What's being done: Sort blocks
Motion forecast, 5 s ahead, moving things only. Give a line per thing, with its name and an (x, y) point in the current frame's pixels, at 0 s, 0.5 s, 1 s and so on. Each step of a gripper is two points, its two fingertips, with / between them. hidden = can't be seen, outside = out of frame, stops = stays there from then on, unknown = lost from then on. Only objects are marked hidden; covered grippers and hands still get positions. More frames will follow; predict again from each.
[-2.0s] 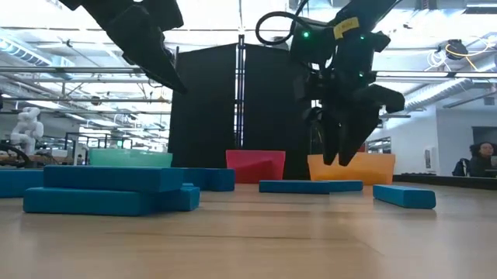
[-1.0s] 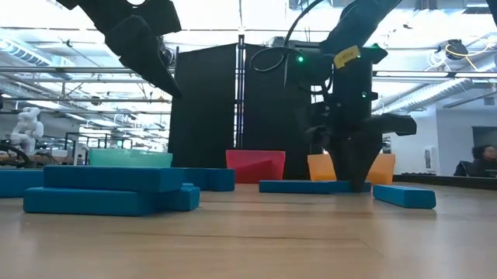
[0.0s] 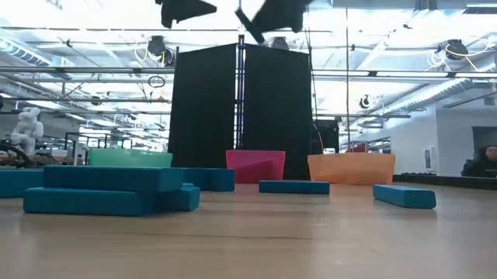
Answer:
flat teal block: (250, 26) (241, 4) hidden hidden hidden hidden hidden (199, 12) (141, 98) (130, 146) hidden
robot's left gripper: (217, 10)/outside outside outside outside outside outside outside (202, 5)/outside (144, 96)/(151, 97) (136, 143)/(144, 145) (137, 147)/(151, 151)
robot's right gripper: (249, 34)/(251, 37) (235, 2)/(238, 6) outside outside outside outside outside outside/(242, 2) outside outside outside/(267, 5)

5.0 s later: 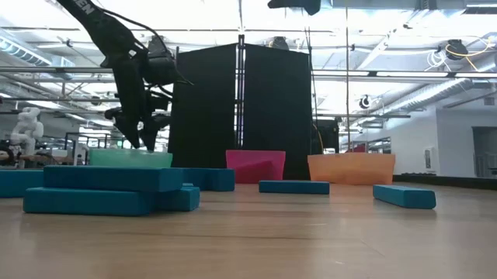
flat teal block: (294, 187) (294, 187) (294, 188) (294, 188) (272, 104) (249, 20) (243, 1) stops
robot's left gripper: (137, 147)/(151, 151) (160, 81)/(174, 72) (146, 47)/(158, 32) (144, 51)/(157, 37) (154, 41)/(164, 23) outside outside outside outside outside outside
robot's right gripper: outside/(267, 5) (286, 97)/(285, 108) (300, 192)/(293, 190) (298, 206)/(297, 204) (264, 115)/(266, 117) outside/(243, 4) outside outside outside outside outside

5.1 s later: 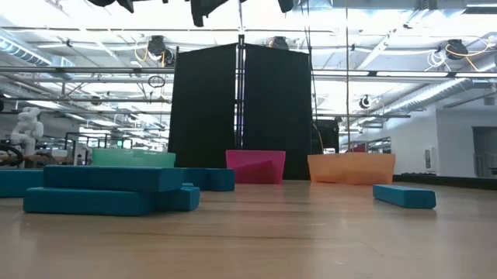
flat teal block: (242, 0) hidden hidden hidden hidden hidden (216, 19) (149, 103) hidden hidden hidden
robot's left gripper: outside outside outside outside outside outside (222, 12)/(223, 2) (147, 105)/(156, 106) (140, 139)/(156, 140) (167, 83)/(180, 68) (158, 56)/(169, 36)
robot's right gripper: outside outside outside outside outside outside outside/(251, 9) outside/(266, 26) outside/(267, 27) (331, 66)/(320, 93) (350, 138)/(386, 136)

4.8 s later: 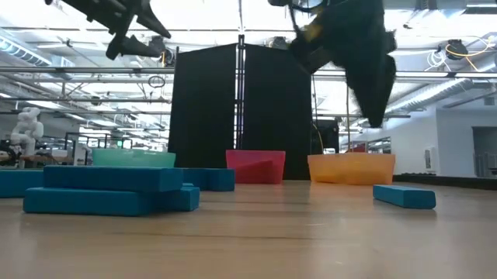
flat teal block: (404, 196) (404, 196) (404, 196) (348, 143) (291, 90) hidden hidden hidden hidden hidden hidden
robot's left gripper: (159, 57)/(170, 38) (159, 56)/(170, 36) (159, 56)/(170, 36) (159, 56)/(170, 36) (164, 50)/(172, 28) (183, 13)/outside outside outside outside outside outside
robot's right gripper: (370, 119)/(376, 128) (345, 148)/(391, 143) (366, 211)/(420, 208) (381, 214)/(395, 213) (297, 144)/(308, 147) outside/(241, 5) outside outside outside outside outside

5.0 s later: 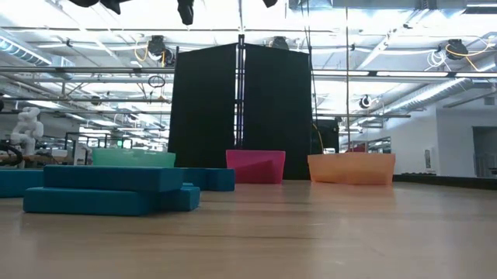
robot's left gripper: outside outside outside (188, 73)/(193, 67) (143, 122)/(151, 121) (140, 155)/(148, 155) (146, 143)/(164, 140) (181, 100)/(173, 86) (180, 141)/(156, 138) (190, 177)/(164, 181) (185, 188)/(170, 190)
robot's right gripper: outside outside outside outside/(271, 22) (272, 4)/(289, 30) (284, 12)/(300, 36) (287, 14)/(302, 38) (318, 43)/(328, 62) (324, 50)/(332, 69) (317, 45)/(326, 66) (319, 42)/(328, 65)

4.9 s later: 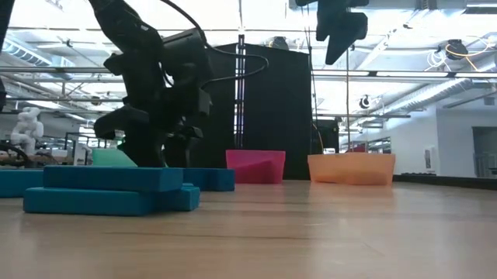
thick teal block: (185, 179) (192, 179) (196, 129) (156, 121) hidden hidden hidden hidden hidden hidden hidden
thick teal block: (214, 179) (219, 179) (222, 178) (223, 178) (223, 178) (223, 178) (223, 178) (220, 165) (208, 98) (196, 32) hidden
robot's left gripper: (184, 189)/(165, 192) (184, 188)/(174, 189) (194, 137)/(192, 138) (139, 119)/(147, 122) (130, 153)/(138, 156) (128, 146)/(147, 149) (137, 104)/(155, 98) (135, 96)/(154, 89) (145, 92)/(162, 81) (175, 47)/(183, 24) outside
robot's right gripper: (319, 42)/(328, 65) (318, 42)/(327, 64) (319, 43)/(328, 65) (319, 42)/(327, 64) (319, 42)/(327, 64) (284, 44)/(300, 65) (226, 144)/(246, 149) (223, 188)/(244, 187) (216, 176)/(224, 177) (186, 38)/(192, 44) outside/(197, 5)

